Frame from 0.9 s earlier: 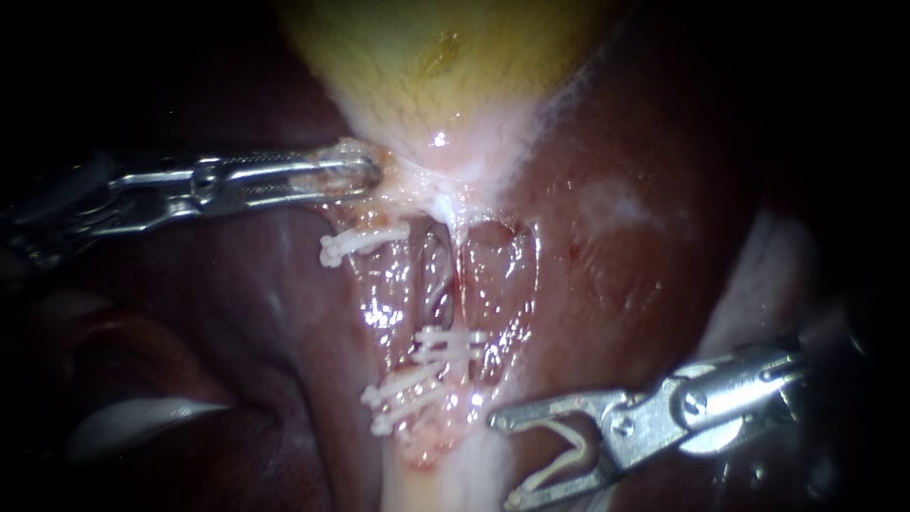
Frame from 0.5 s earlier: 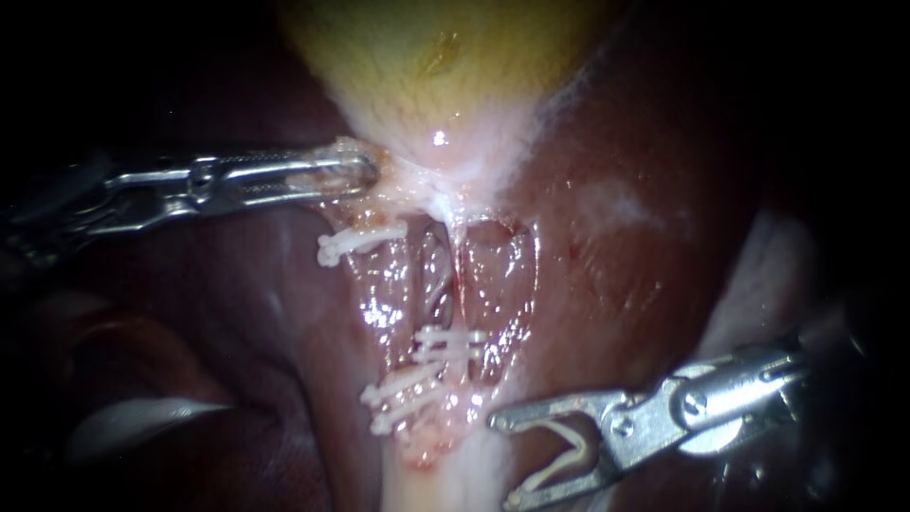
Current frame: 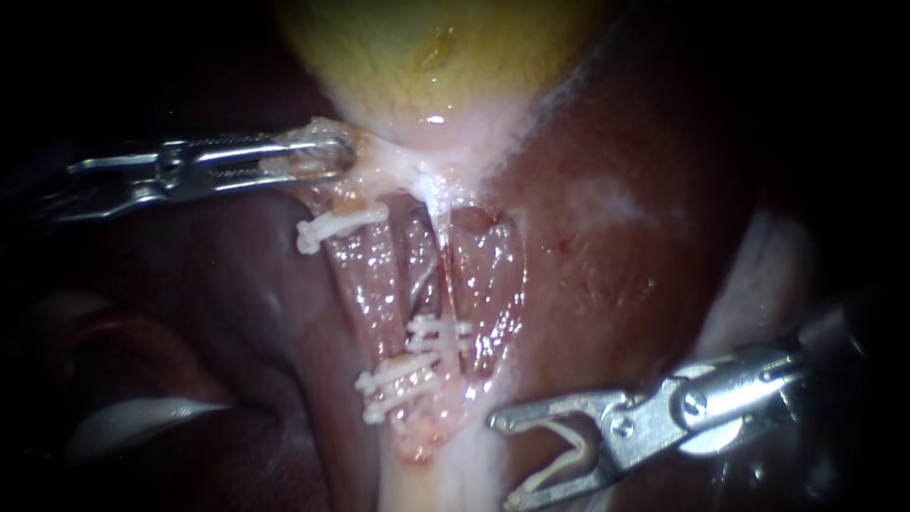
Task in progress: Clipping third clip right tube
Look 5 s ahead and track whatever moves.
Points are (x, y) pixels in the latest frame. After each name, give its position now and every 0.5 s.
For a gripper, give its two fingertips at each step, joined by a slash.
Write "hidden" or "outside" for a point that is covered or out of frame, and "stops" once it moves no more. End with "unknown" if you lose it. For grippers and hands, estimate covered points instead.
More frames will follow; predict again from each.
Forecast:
white surgical clip: (552, 454) (555, 432) (559, 410) (558, 382) (538, 330) (522, 285) (502, 263) (472, 268) (454, 270) (447, 270) (443, 271)
right gripper: (491, 420)/(506, 503) (496, 396)/(509, 481) (502, 373)/(512, 458) (504, 344)/(510, 428) (496, 295)/(484, 373) (485, 256)/(469, 325) (467, 238)/(452, 300) (439, 241)/(421, 302) (418, 245)/(404, 302) (408, 246)/(396, 302) (402, 247)/(393, 302)

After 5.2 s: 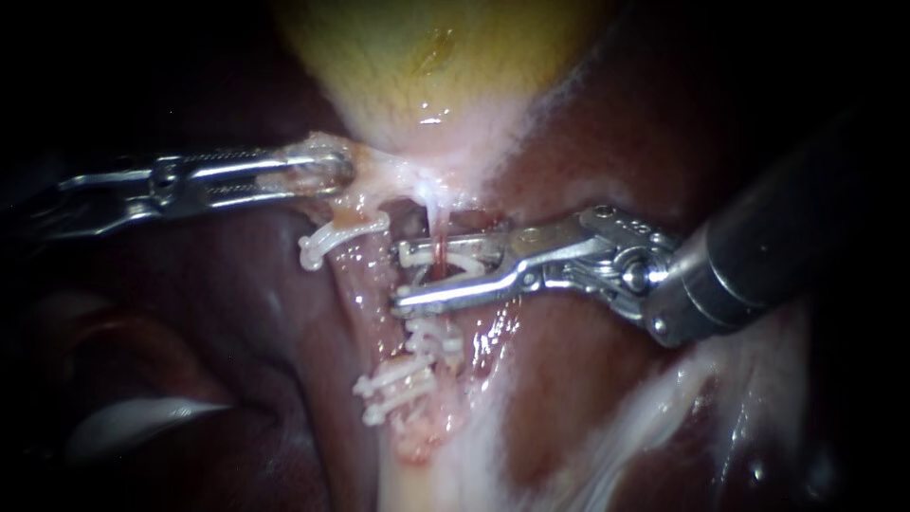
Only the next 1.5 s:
white surgical clip: (441, 272) (439, 267) (435, 251) (435, 239)
right gripper: (400, 247)/(392, 303) (395, 243)/(391, 299) (390, 237)/(385, 271) (389, 232)/(384, 249)

